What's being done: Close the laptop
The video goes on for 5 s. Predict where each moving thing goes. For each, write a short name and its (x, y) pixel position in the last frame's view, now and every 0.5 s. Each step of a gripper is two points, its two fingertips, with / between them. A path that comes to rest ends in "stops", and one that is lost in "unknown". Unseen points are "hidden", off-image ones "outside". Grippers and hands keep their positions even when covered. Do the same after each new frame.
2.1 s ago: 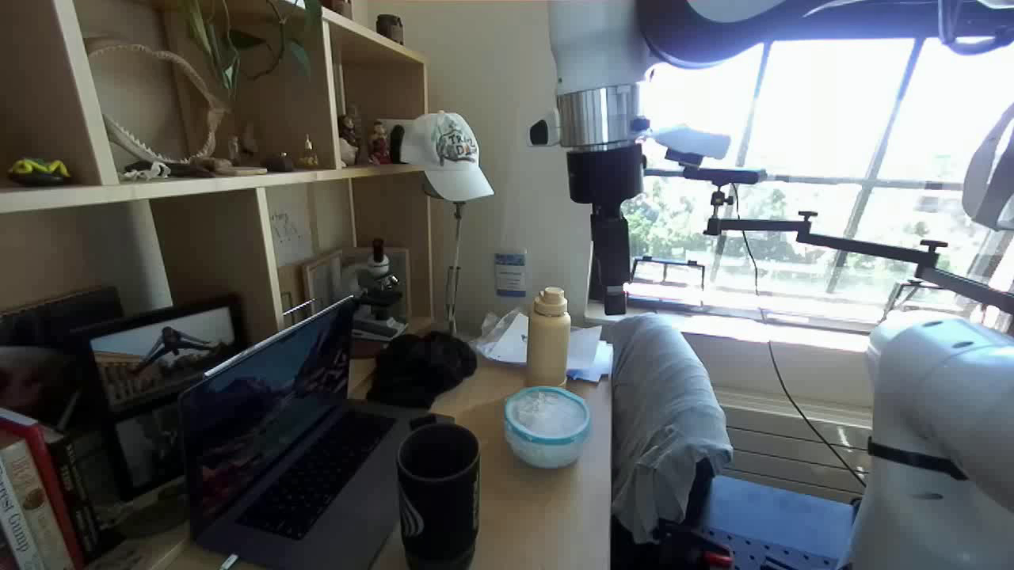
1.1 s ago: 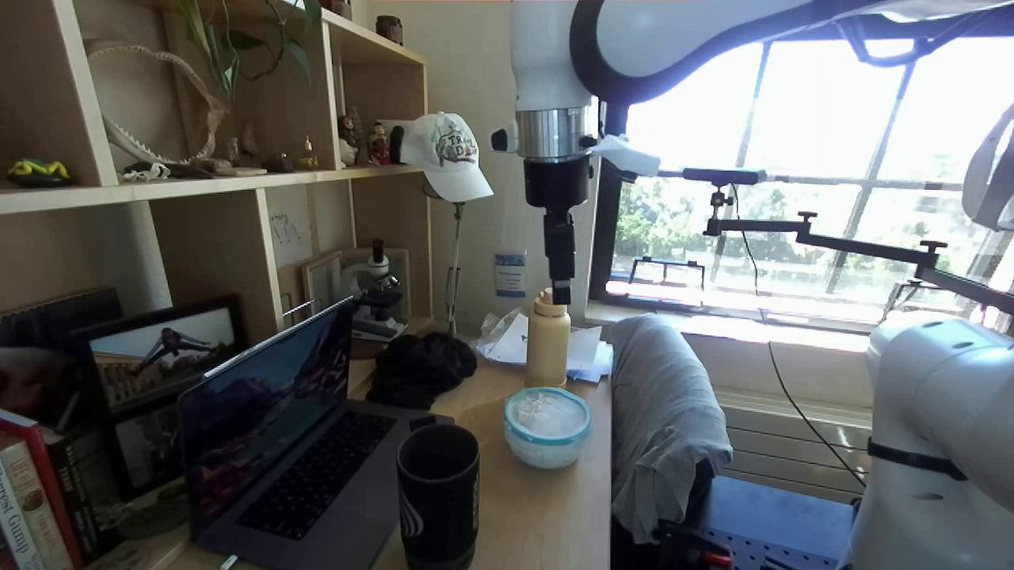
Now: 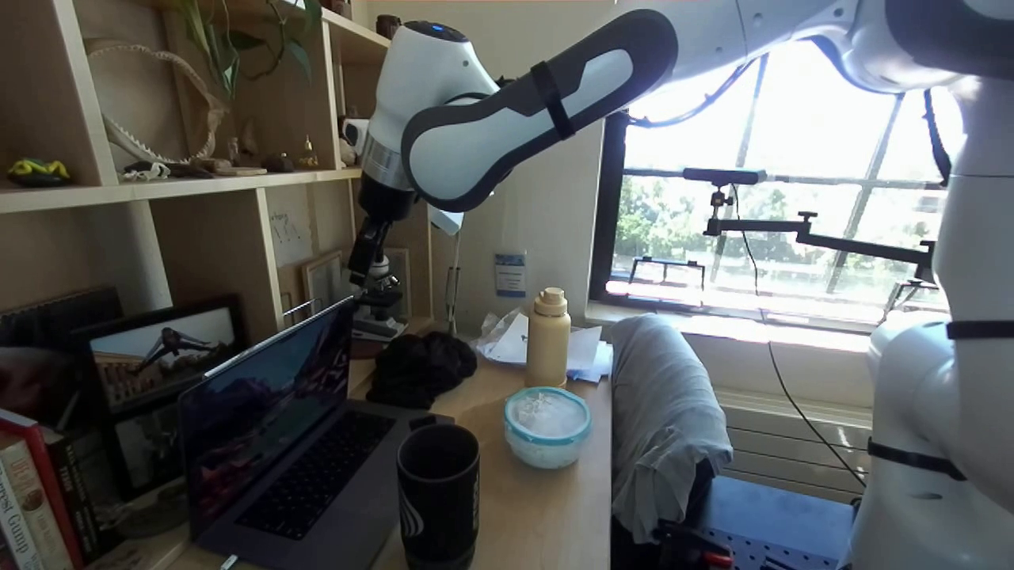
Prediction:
gray laptop: (301, 439) (301, 439) (301, 439) (301, 439) (301, 439) (301, 439) (301, 439) (302, 439) (306, 442) (314, 455) (318, 465)
gripper: (371, 246)/(356, 280) (349, 241)/(329, 275) (331, 253)/(310, 289) (291, 283)/(269, 323) (264, 298)/(241, 337) (247, 306)/(223, 344) (249, 319)/(225, 357) (252, 327)/(227, 365) (264, 336)/(235, 371) (296, 369)/(267, 403) (328, 407)/(299, 440)

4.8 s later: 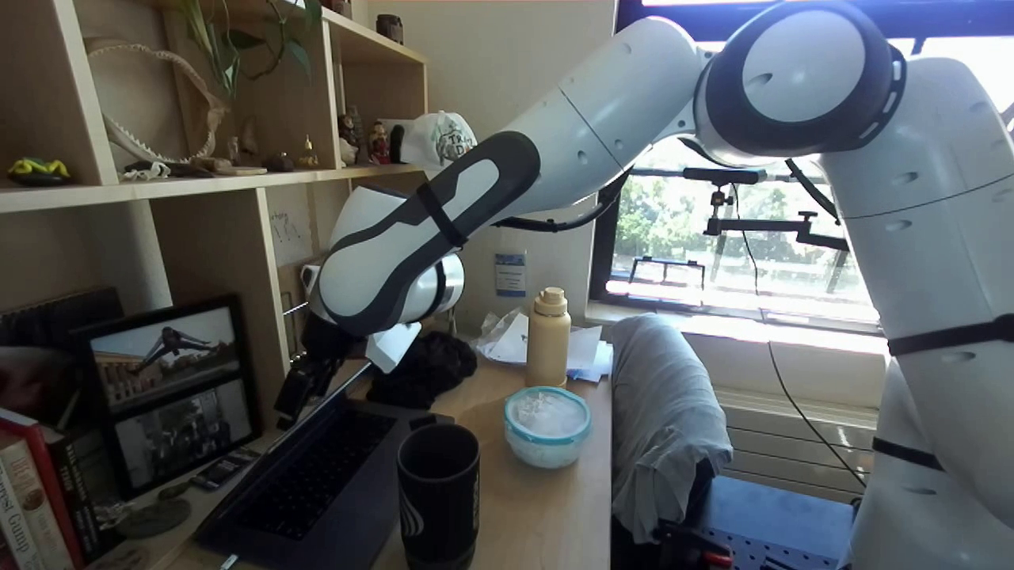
gray laptop: (318, 462) (318, 470) (318, 478) stops
gripper: (316, 393)/(287, 426) (345, 424)/(316, 457) (373, 449)/(345, 482) (383, 457)/(358, 495) (378, 456)/(356, 497) (380, 462)/(357, 501) (385, 464)/(357, 497) (386, 416)/(355, 437) (407, 421)/(376, 440) (408, 416)/(380, 438) (370, 367)/(344, 395)

